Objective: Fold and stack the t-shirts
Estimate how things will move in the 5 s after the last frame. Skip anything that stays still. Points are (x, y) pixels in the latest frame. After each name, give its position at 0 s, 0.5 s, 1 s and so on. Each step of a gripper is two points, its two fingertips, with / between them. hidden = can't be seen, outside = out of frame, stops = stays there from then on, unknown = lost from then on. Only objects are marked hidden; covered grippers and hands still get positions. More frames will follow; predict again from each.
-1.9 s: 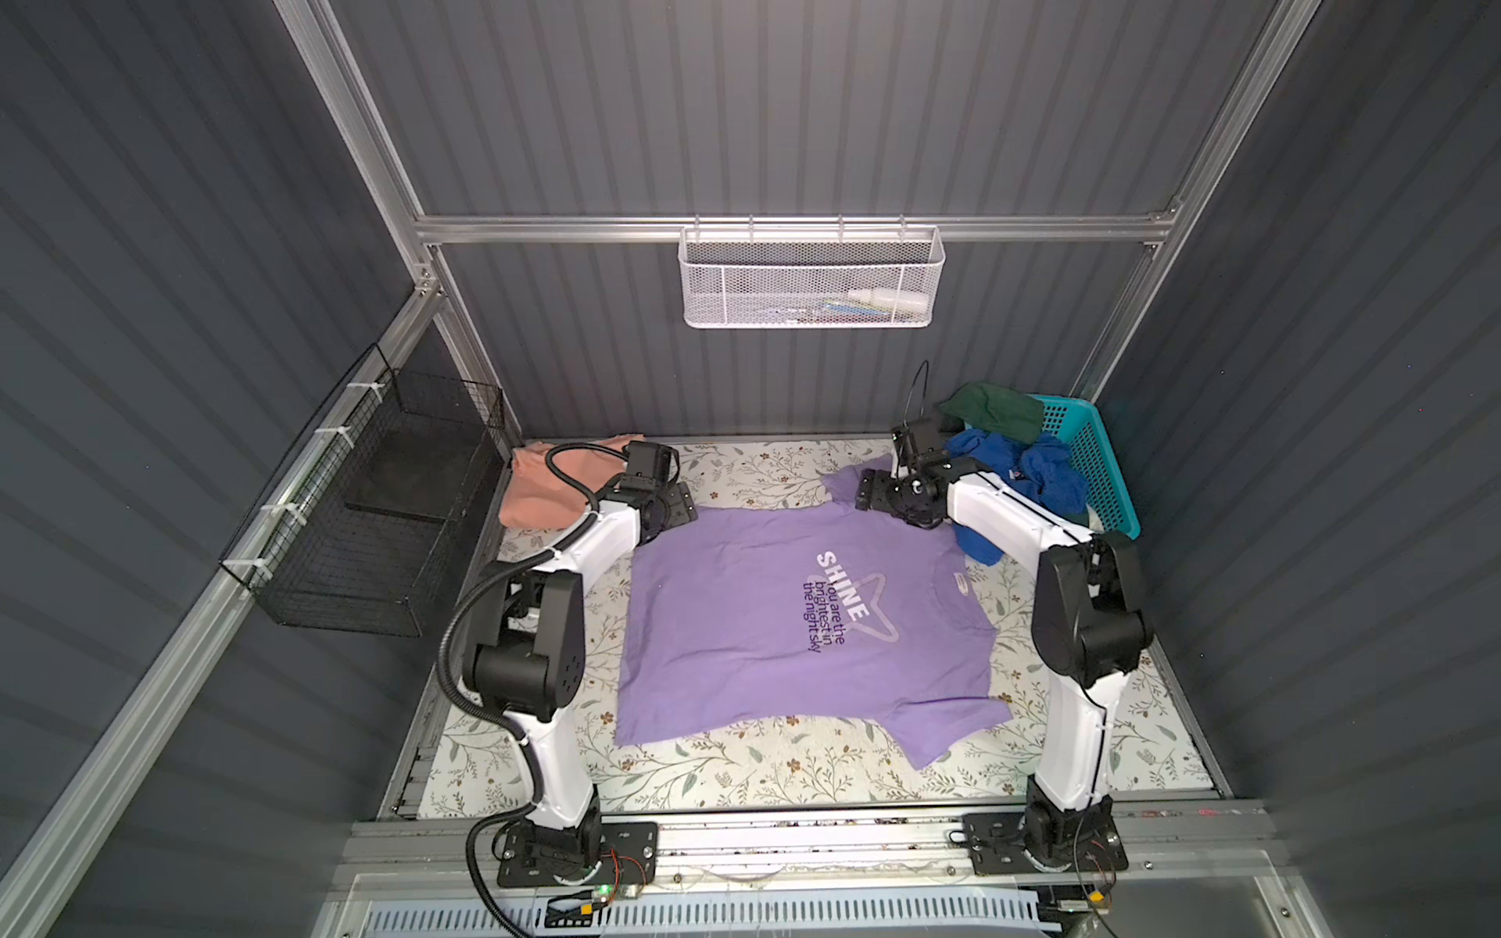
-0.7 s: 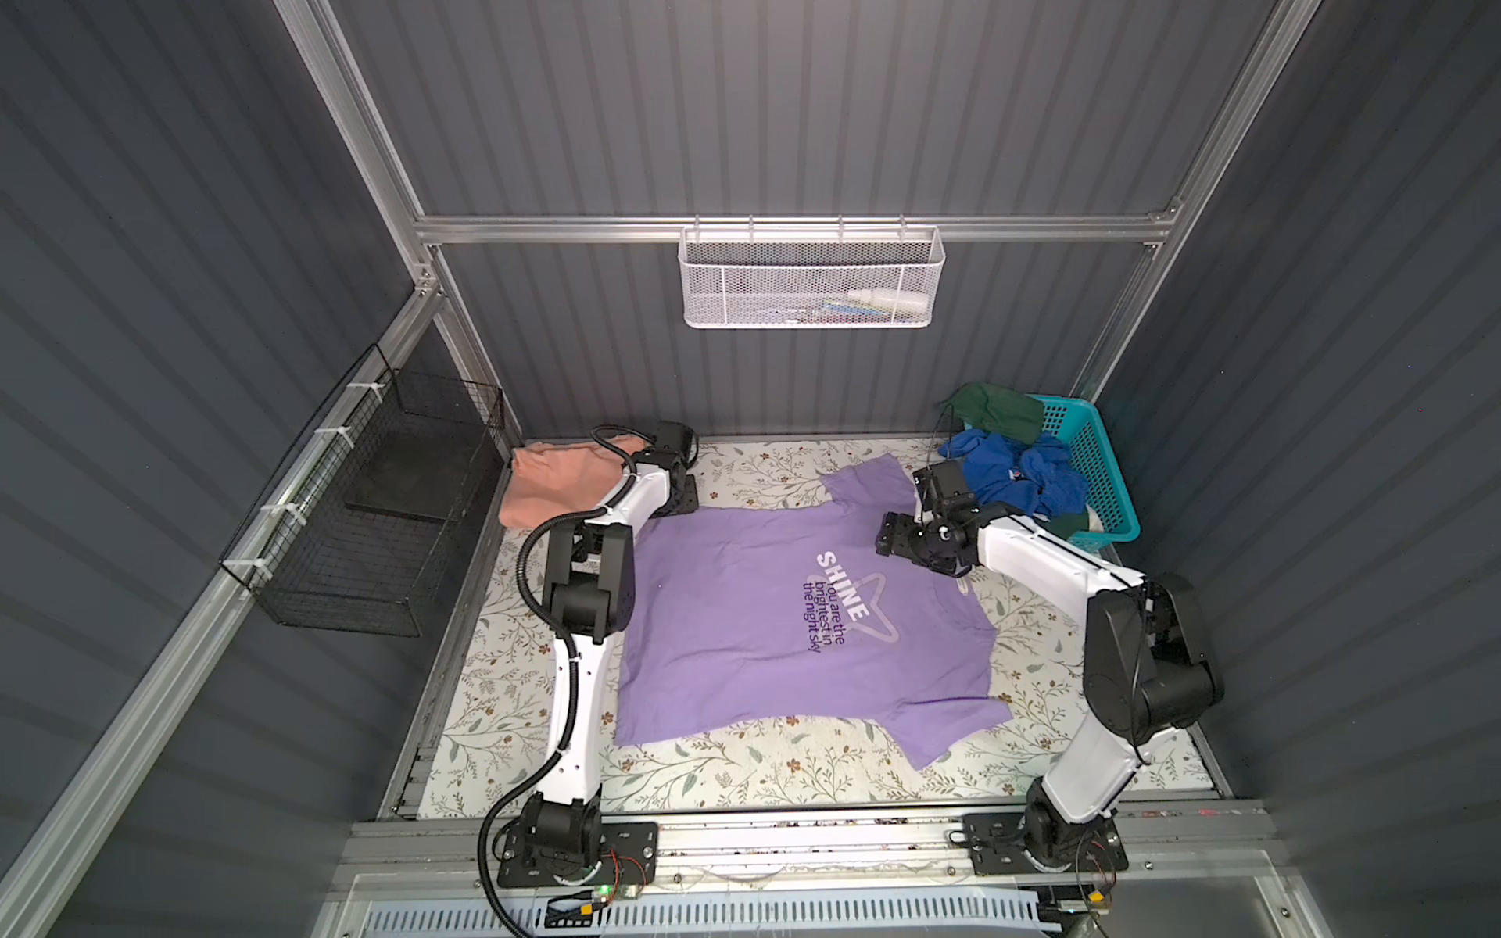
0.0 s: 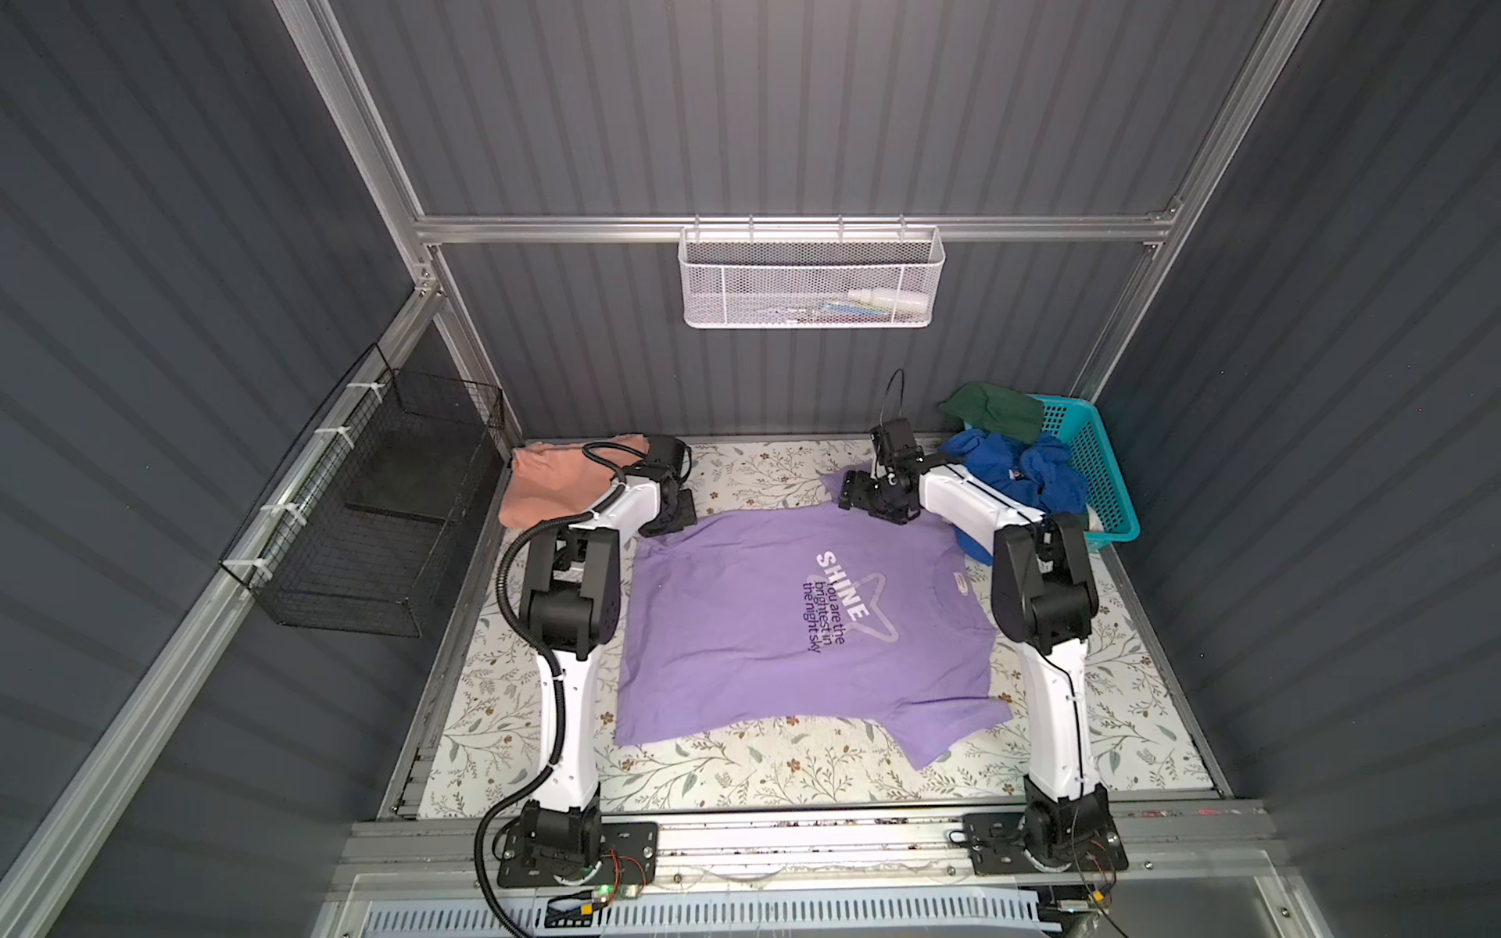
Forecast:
robot's left gripper: (674, 522)/(675, 522) (689, 522)/(690, 521) (696, 516)/(697, 515) (702, 524)/(704, 524) (699, 523)/(700, 523) (688, 511)/(689, 511) (677, 507)/(678, 506) (680, 495)/(681, 495) (679, 533)/(680, 532) (677, 574)/(678, 574) (676, 584)/(678, 584)
robot's right gripper: (836, 501)/(873, 511) (833, 496)/(869, 504) (841, 492)/(873, 498) (846, 502)/(862, 505) (855, 504)/(856, 505) (867, 500)/(868, 500) (875, 501)/(876, 501) (875, 506)/(877, 506) (879, 509)/(880, 509) (891, 543)/(895, 543) (894, 576)/(916, 579)

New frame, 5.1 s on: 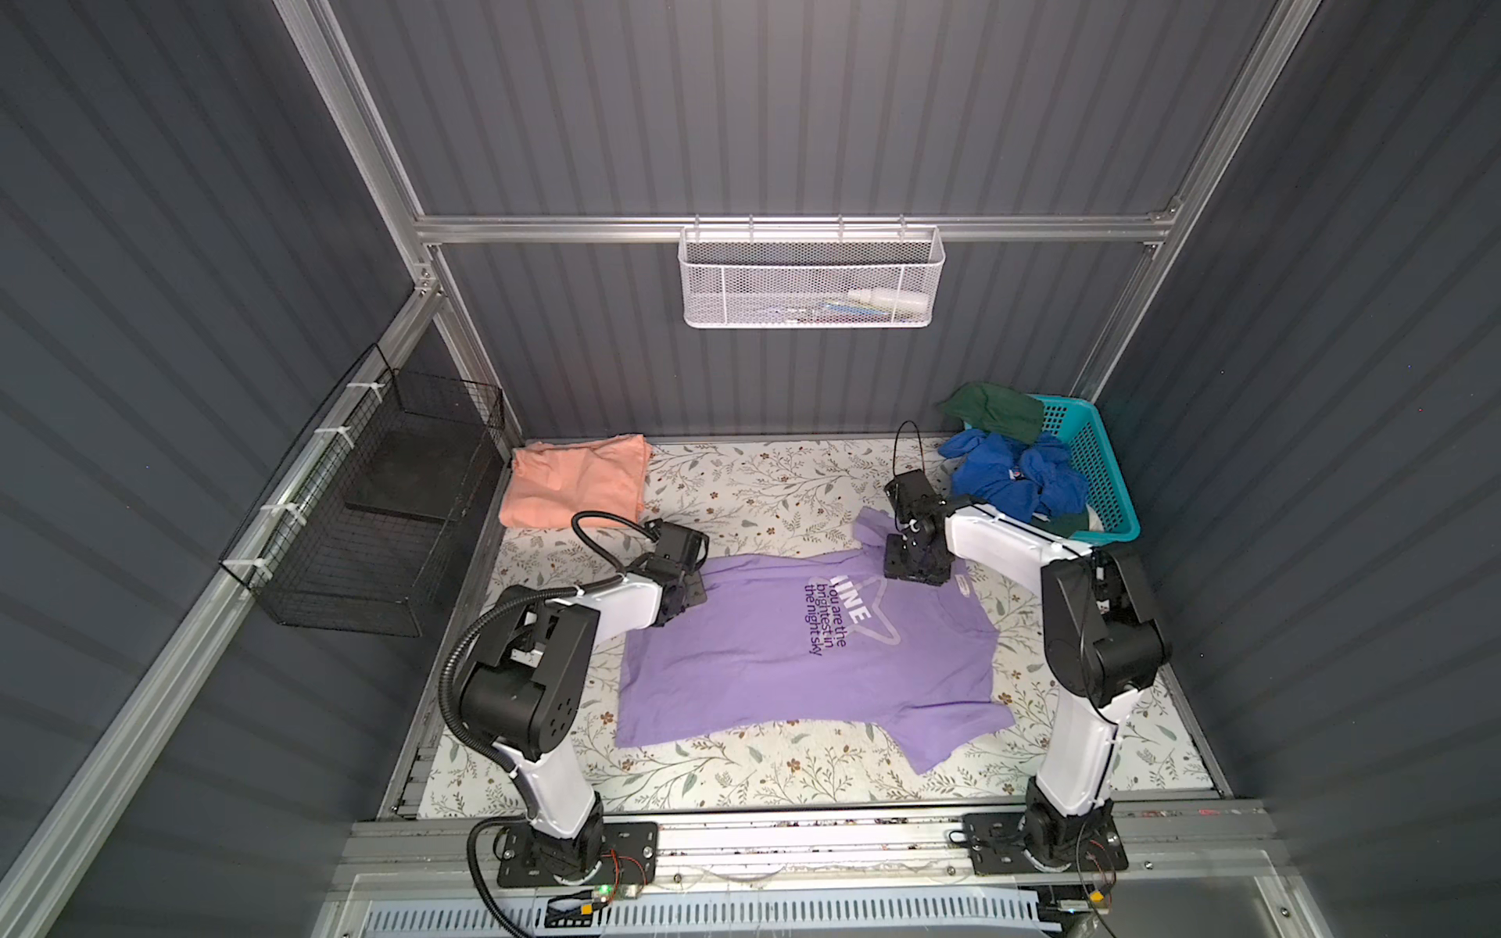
robot's left gripper: (669, 590)/(683, 585) (650, 587)/(692, 572) (647, 587)/(691, 571) (647, 590)/(690, 575) (645, 590)/(689, 574) (640, 606)/(686, 588) (642, 609)/(688, 590) (641, 589)/(687, 569) (657, 567)/(685, 553) (678, 582)/(683, 579) (674, 586)/(681, 583)
robot's right gripper: (891, 572)/(917, 576) (859, 525)/(889, 528) (847, 521)/(876, 522) (863, 523)/(863, 523) (893, 509)/(894, 509) (910, 588)/(913, 589) (910, 602)/(937, 612) (932, 596)/(974, 614) (916, 613)/(955, 627) stops

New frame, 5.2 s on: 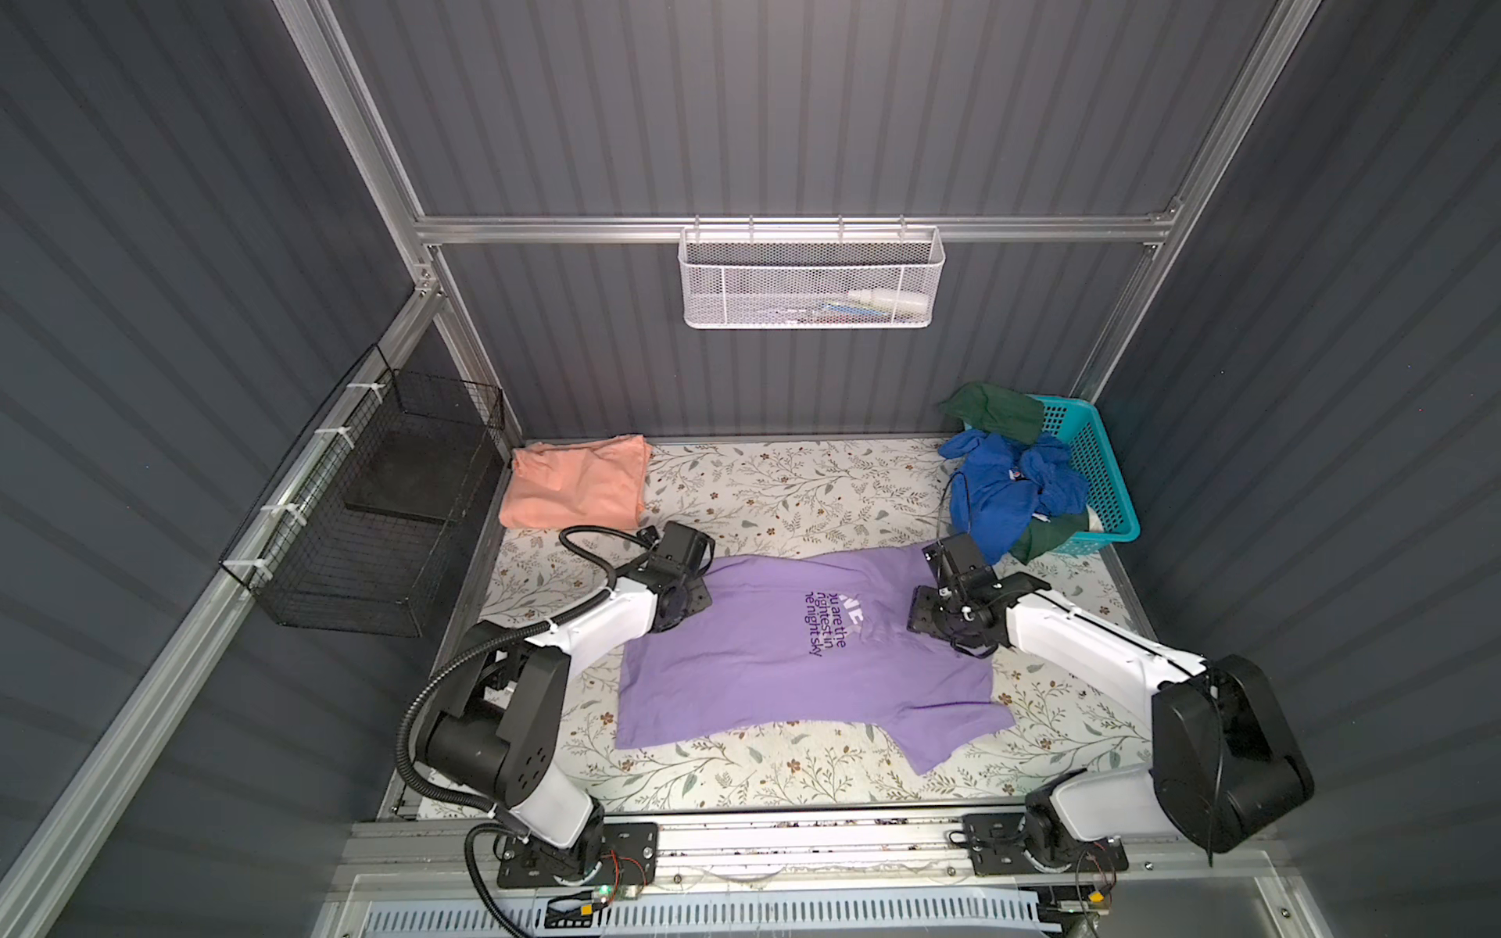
robot's left gripper: (671, 602)/(688, 595) (643, 598)/(666, 580) (663, 586)/(681, 569) (674, 577)/(676, 575) (679, 583)/(680, 583) (655, 636)/(665, 627) (648, 639)/(667, 621) (674, 641)/(689, 623) (674, 641)/(689, 622) (679, 638)/(698, 621) (666, 632)/(687, 620)

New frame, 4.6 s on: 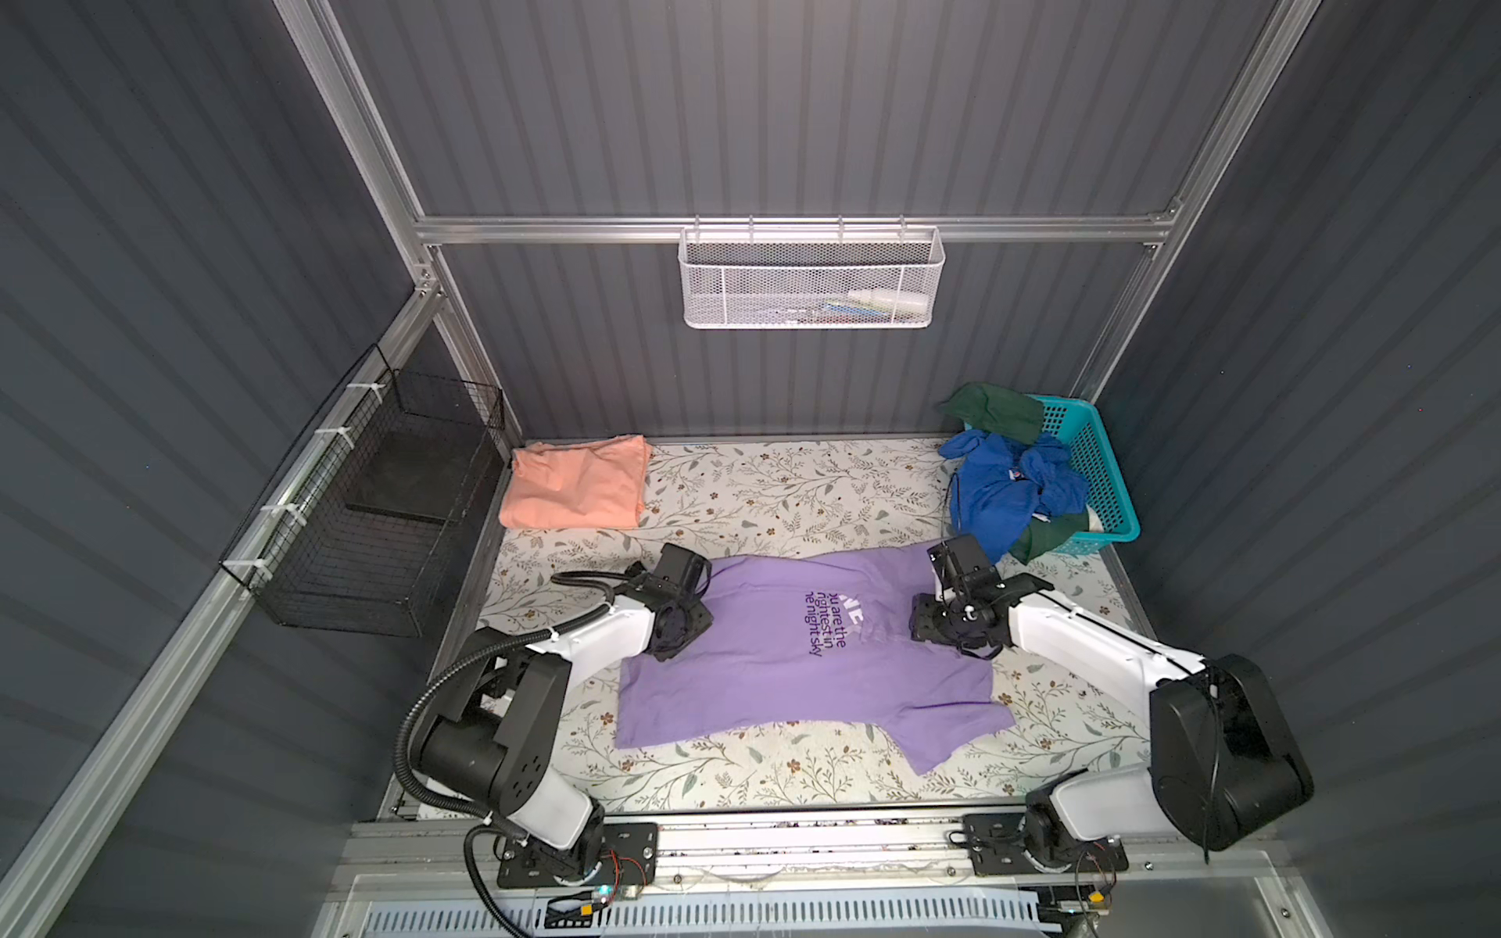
robot's left gripper: (679, 635)/(697, 620) (665, 633)/(687, 621) (671, 628)/(699, 616) (673, 630)/(683, 628) (665, 601)/(666, 601) (663, 538)/(664, 538) (656, 522)/(657, 523) (649, 552)/(650, 552) (663, 561)/(664, 562) (641, 612)/(665, 611) (614, 656)/(636, 637)

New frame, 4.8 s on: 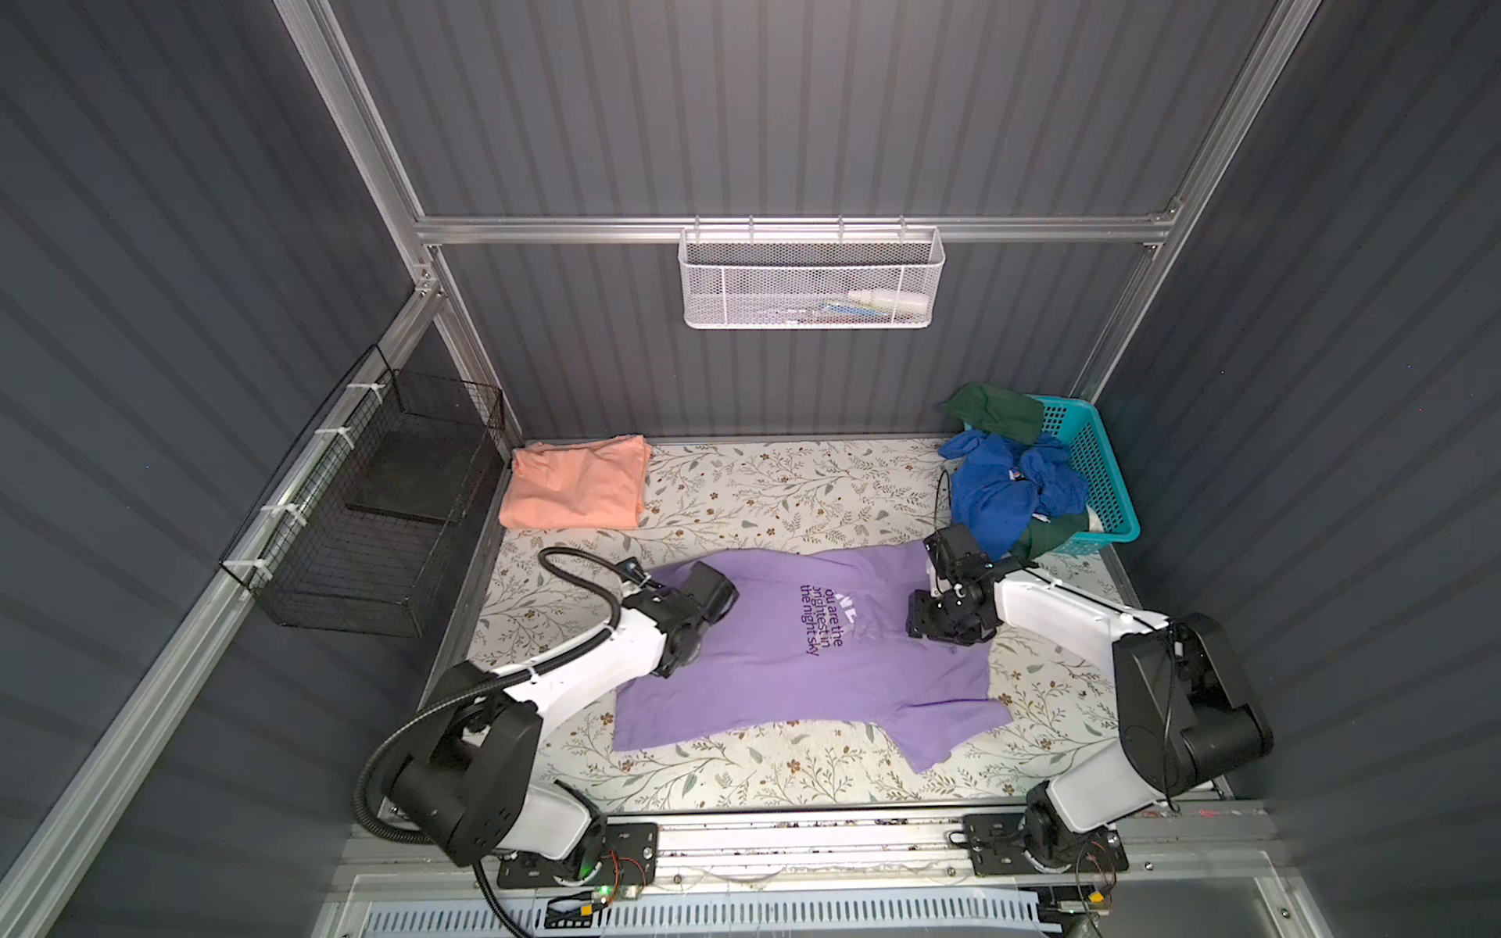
robot's left gripper: (631, 637)/(656, 625) (620, 636)/(636, 609) (657, 626)/(666, 599) (661, 619)/(667, 599) (663, 586)/(664, 584) (648, 569)/(650, 568) (653, 537)/(654, 536) (649, 521)/(650, 521) (648, 560)/(649, 559) (642, 567)/(644, 567) (636, 583)/(637, 582)

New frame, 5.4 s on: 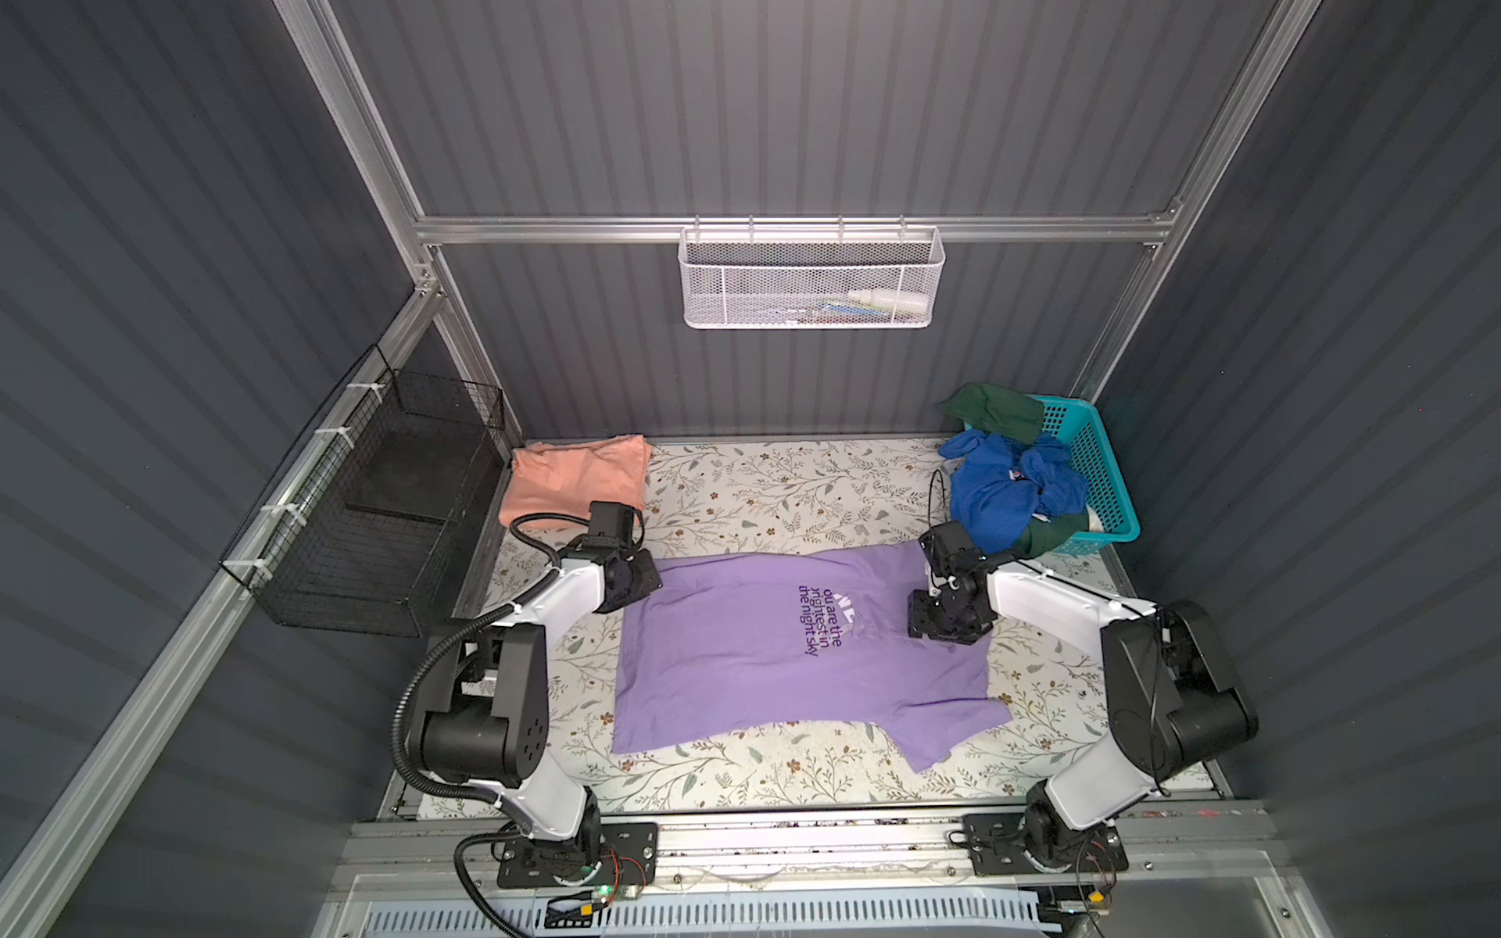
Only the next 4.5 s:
purple t-shirt: (807, 647) (805, 648) (803, 649) (802, 646) (800, 626) (800, 614) stops
robot's left gripper: (640, 585)/(642, 584) (630, 600)/(631, 600) (606, 613)/(628, 604) (642, 611)/(677, 599) (669, 568)/(701, 560) (656, 563)/(702, 554) (618, 607)/(673, 594) (606, 660)/(663, 637) (609, 692)/(656, 663) (623, 673)/(634, 665)
robot's right gripper: (908, 630)/(940, 634) (910, 631)/(942, 636) (914, 623)/(949, 628) (906, 616)/(942, 624) (899, 609)/(933, 618) (912, 624)/(947, 638) (942, 646)/(986, 665) (956, 693)/(996, 715) (949, 706)/(985, 727) (949, 709)/(976, 724)

